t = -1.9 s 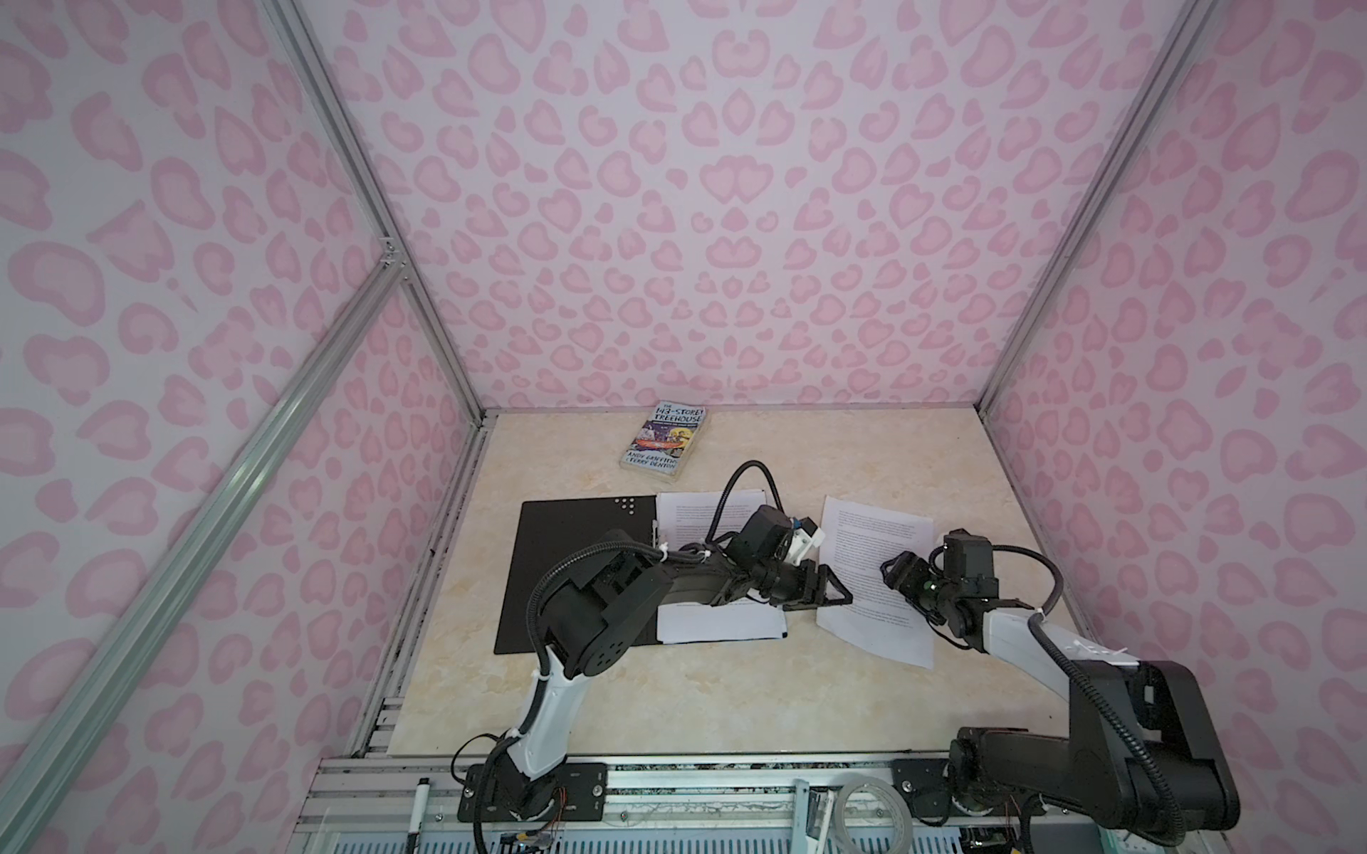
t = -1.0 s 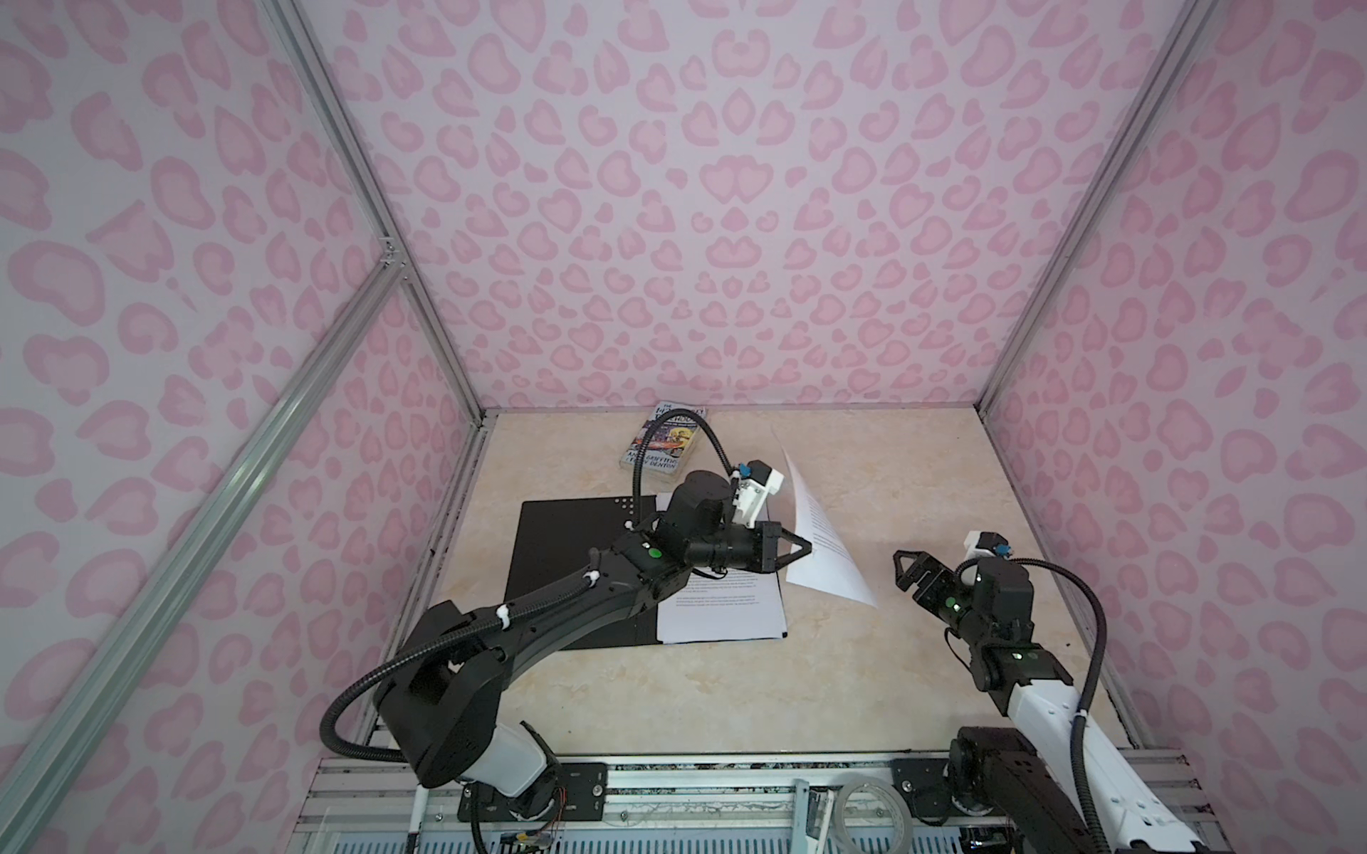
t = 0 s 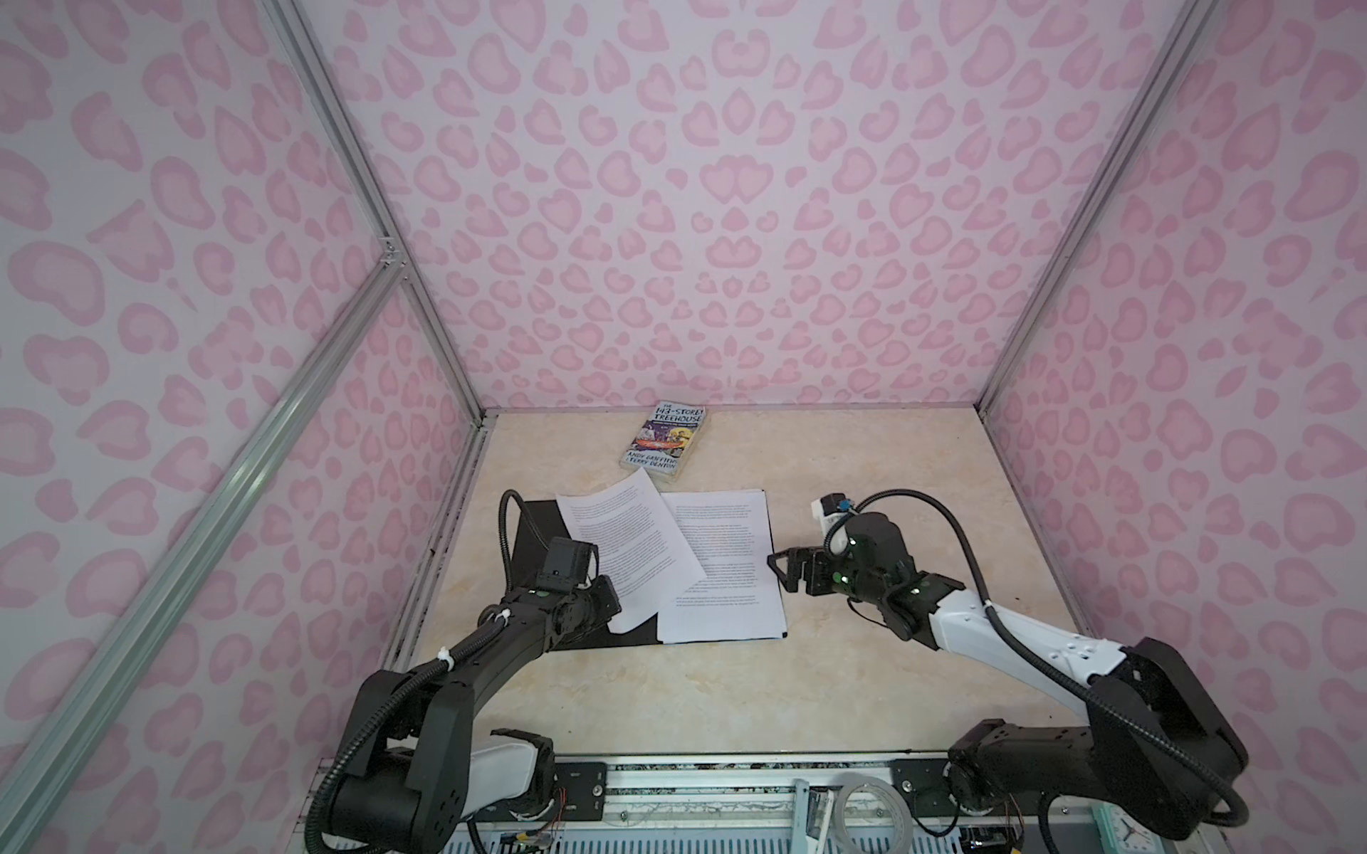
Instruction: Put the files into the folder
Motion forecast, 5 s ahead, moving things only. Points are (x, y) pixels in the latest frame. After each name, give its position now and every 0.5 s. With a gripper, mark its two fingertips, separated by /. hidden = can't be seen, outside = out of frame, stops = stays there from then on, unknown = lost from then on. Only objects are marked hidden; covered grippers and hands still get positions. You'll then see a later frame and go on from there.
printed white paper sheet: (632, 549) (632, 549) (632, 549) (631, 547) (685, 536) (717, 551) (718, 556) stops
robot's left gripper: (609, 604)/(610, 604) (607, 605)/(608, 605) (609, 604)/(610, 604) (610, 604)/(611, 603) (585, 592)/(628, 572) (582, 589)/(624, 571) (590, 588)/(632, 571) stops
robot's right gripper: (769, 559)/(809, 556) (672, 537)/(708, 530) (653, 530)/(679, 527) (662, 531)/(667, 531) (705, 518)/(706, 518) (767, 548)/(768, 549) (750, 551)/(752, 551) (747, 554)/(748, 554) (746, 558)/(747, 558) (745, 560)/(747, 560) (752, 540)/(784, 546)

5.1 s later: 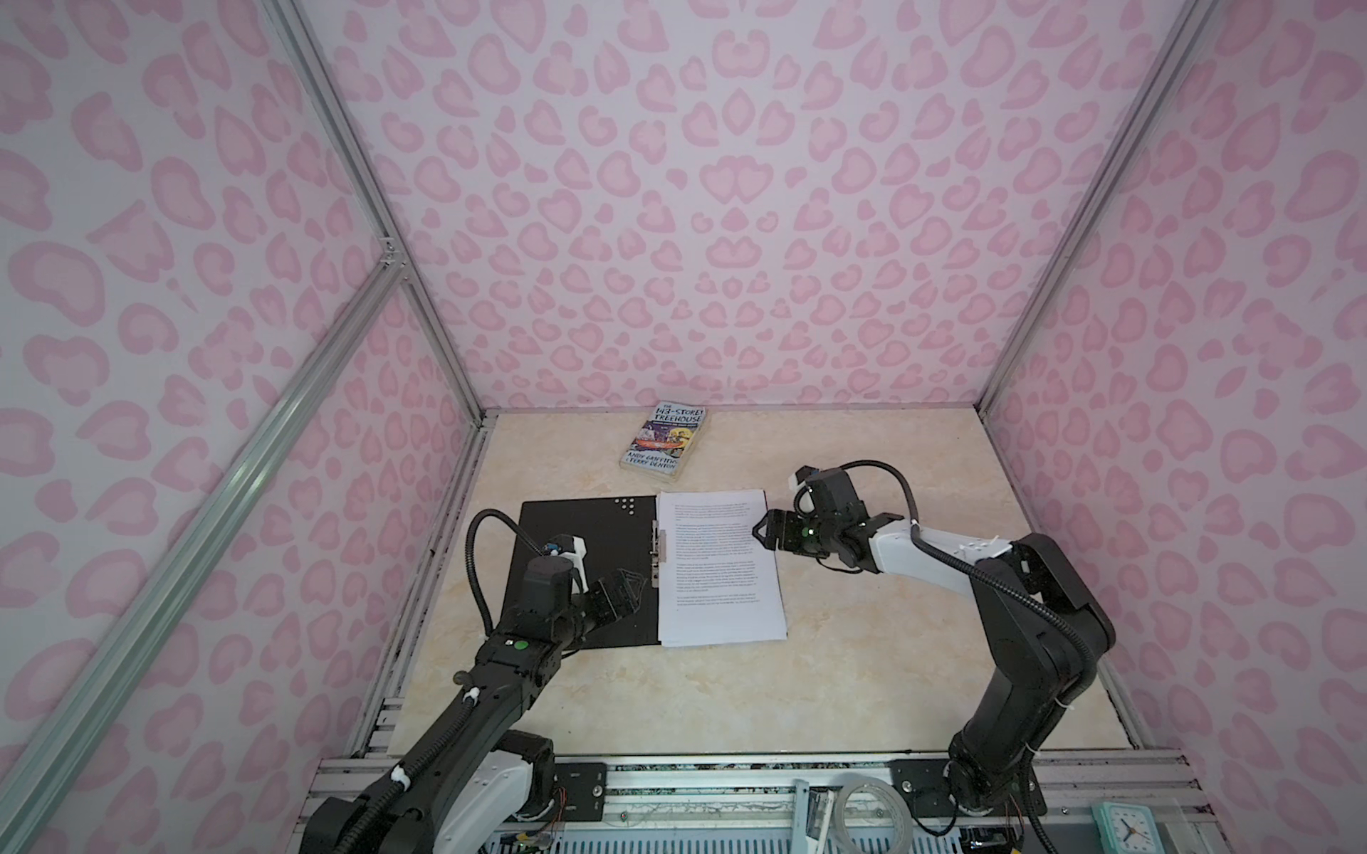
printed white paper sheet: (718, 566) (718, 566) (735, 553) (780, 563) (816, 584) stops
open black folder: (643, 568) (643, 568) (659, 558) (704, 565) (739, 586) stops
robot's left gripper: (601, 595)/(642, 577) (632, 590)/(672, 574) (656, 572)/(697, 562) (702, 575)/(744, 572) (738, 608)/(780, 605) (716, 552)/(754, 538) (734, 550)/(766, 536) (741, 546)/(770, 532) (748, 545)/(774, 529) (758, 543)/(782, 528) (769, 554)/(793, 541)
robot's right gripper: (753, 531)/(786, 537) (740, 537)/(772, 542) (755, 532)/(784, 541) (802, 543)/(831, 557) (845, 556)/(875, 575) (827, 551)/(858, 564) (811, 567)/(842, 575) (810, 566)/(839, 573) (809, 566)/(839, 573) (809, 564)/(839, 571) (810, 559)/(849, 567)

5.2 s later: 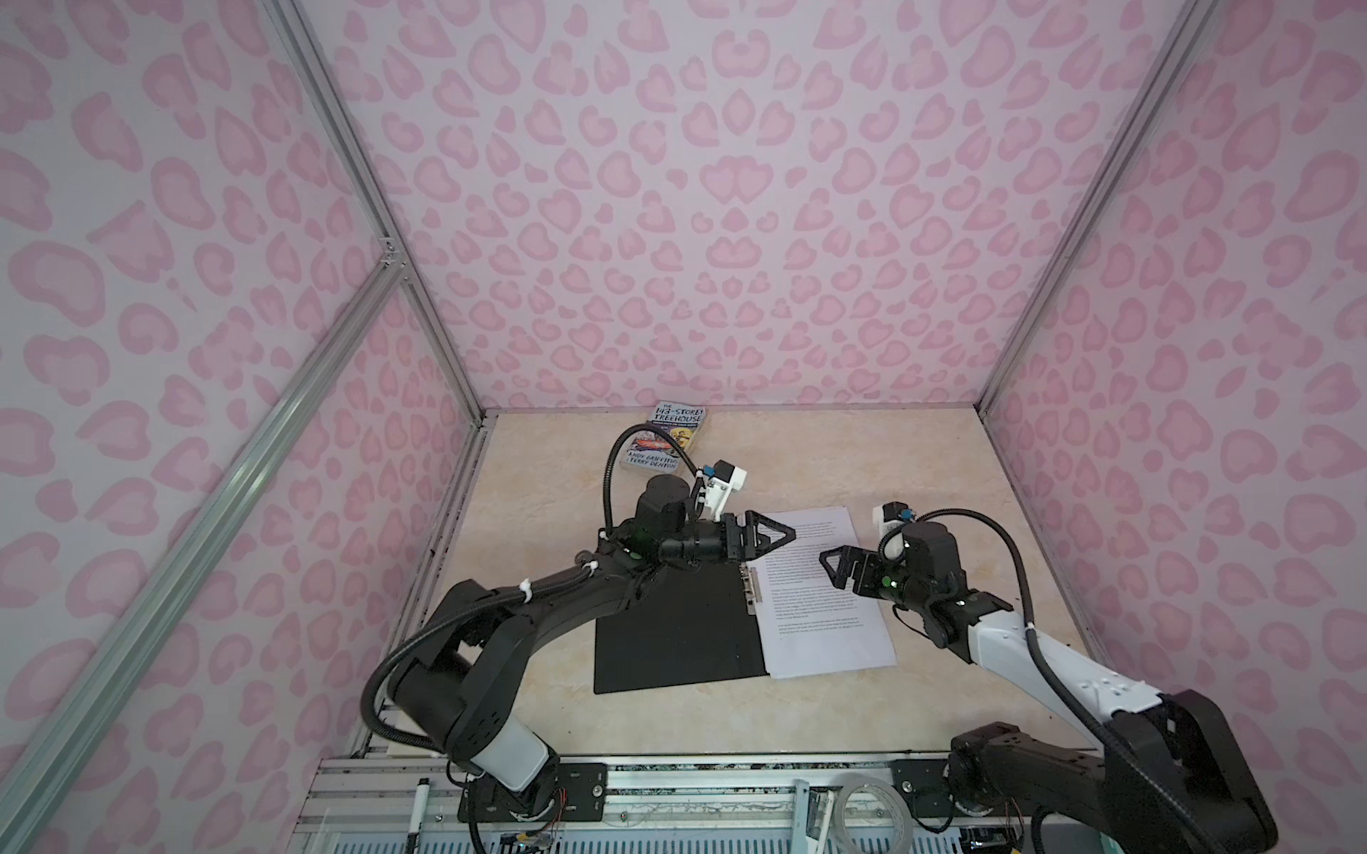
robot's left gripper: (771, 540)/(793, 534) (650, 571)/(694, 566) (636, 616)/(682, 609) stops
robot's right gripper: (822, 556)/(861, 564) (852, 547)/(879, 562) (751, 561)/(765, 571) (739, 558)/(748, 567) stops

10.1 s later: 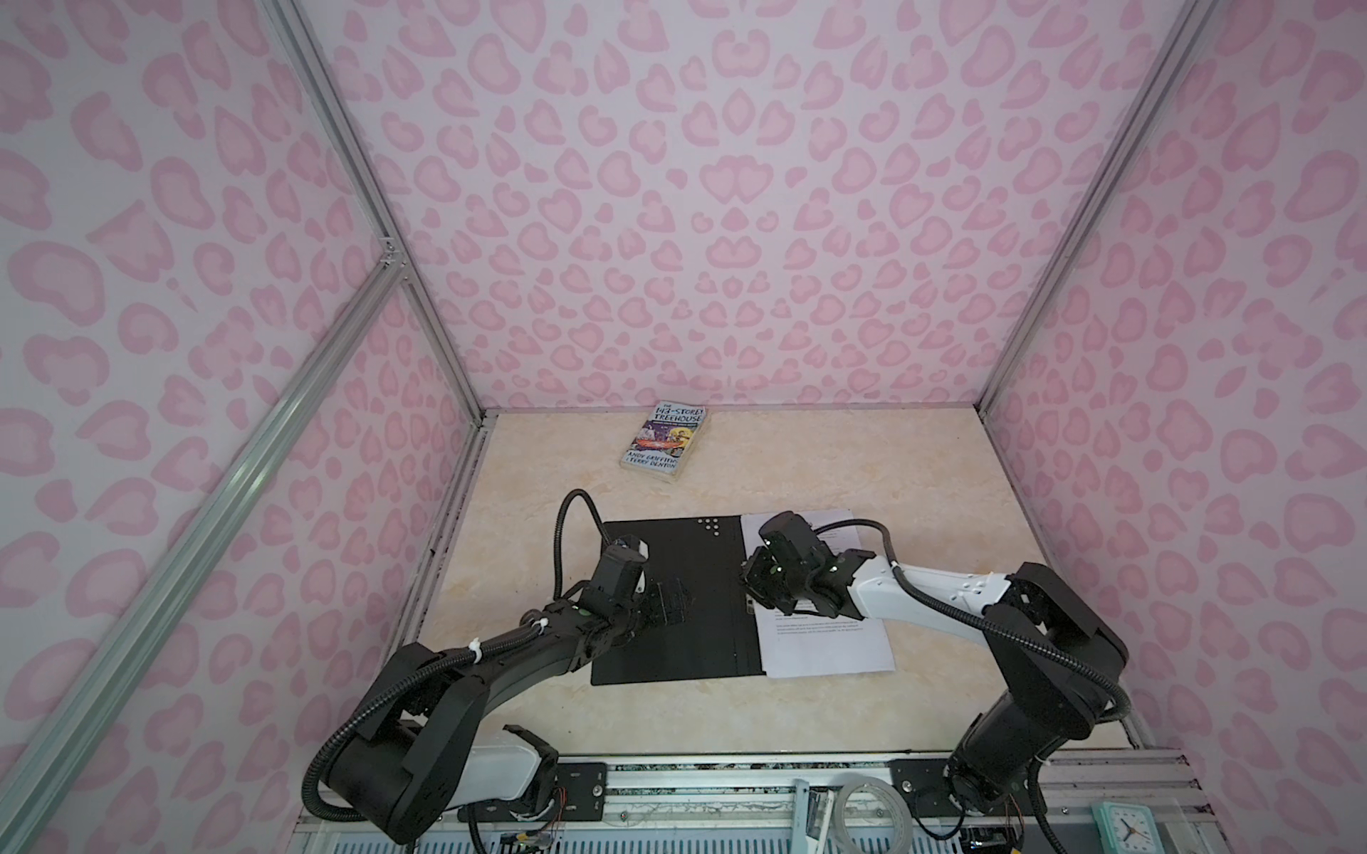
robot's right gripper: (737, 578)/(743, 584) (742, 568)/(750, 575) (745, 565)/(752, 572) (744, 557)/(752, 565) (743, 563)/(748, 569) (746, 570)/(749, 574) (743, 575)/(746, 578) (741, 579)/(744, 583) (744, 590)/(745, 591) (752, 602)/(753, 603) (757, 615)/(758, 615)

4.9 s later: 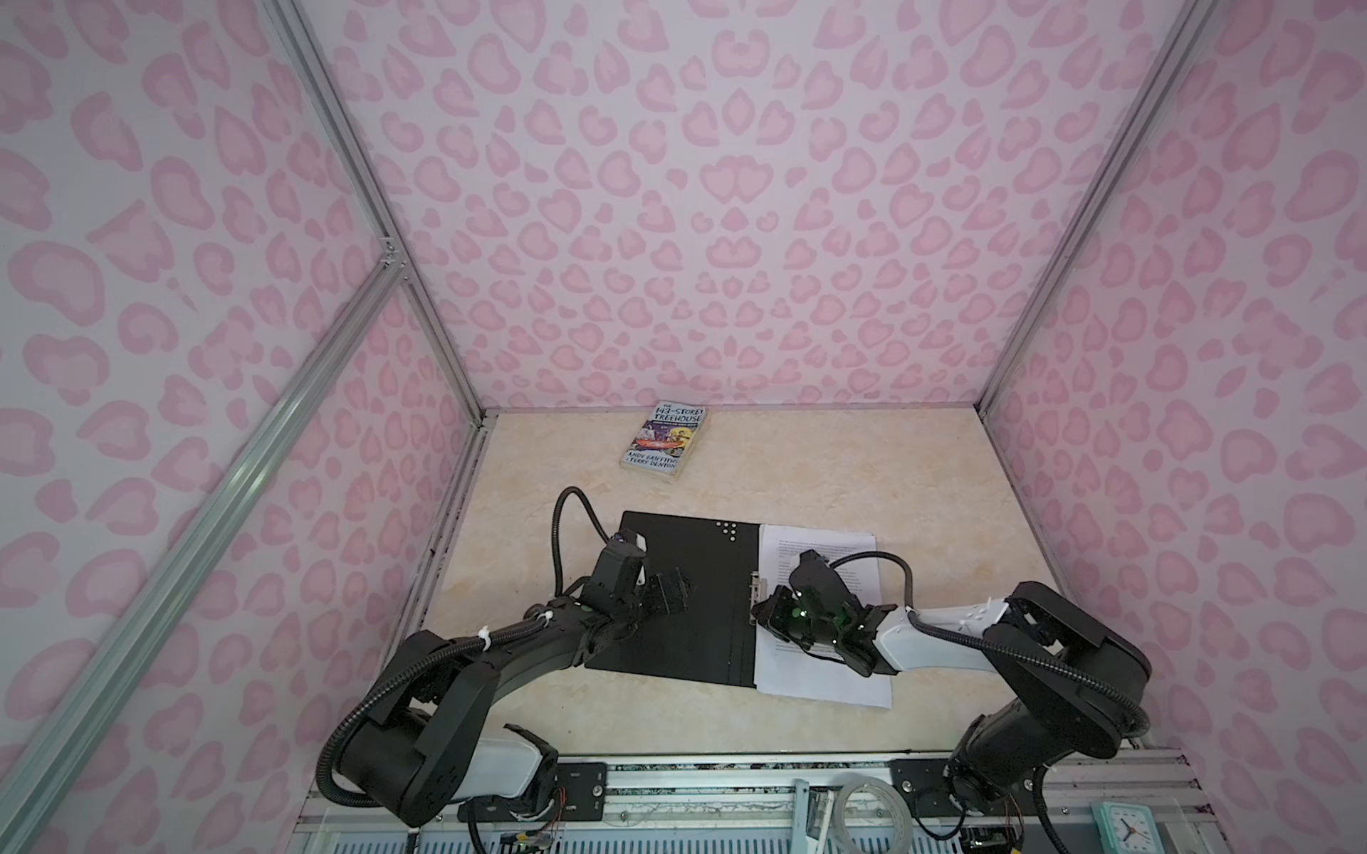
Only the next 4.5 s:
printed white paper sheet: (822, 613) (820, 609) (818, 604) (810, 586) (794, 576) (783, 570) (787, 578) stops
open black folder: (743, 604) (741, 601) (739, 598) (733, 588) (717, 583) stops
robot's left gripper: (647, 602)/(690, 588) (643, 600)/(687, 585) (639, 599)/(683, 583) (636, 597)/(679, 581) (623, 598)/(666, 578) (610, 602)/(652, 579) stops
robot's right gripper: (758, 614)/(759, 614) (756, 612)/(756, 612) (757, 610)/(758, 610) (751, 598)/(752, 599) (736, 595)/(737, 595) (722, 588)/(723, 588) (723, 593)/(724, 593) (724, 594)/(725, 594) (729, 596)/(729, 596) (732, 586)/(733, 586)

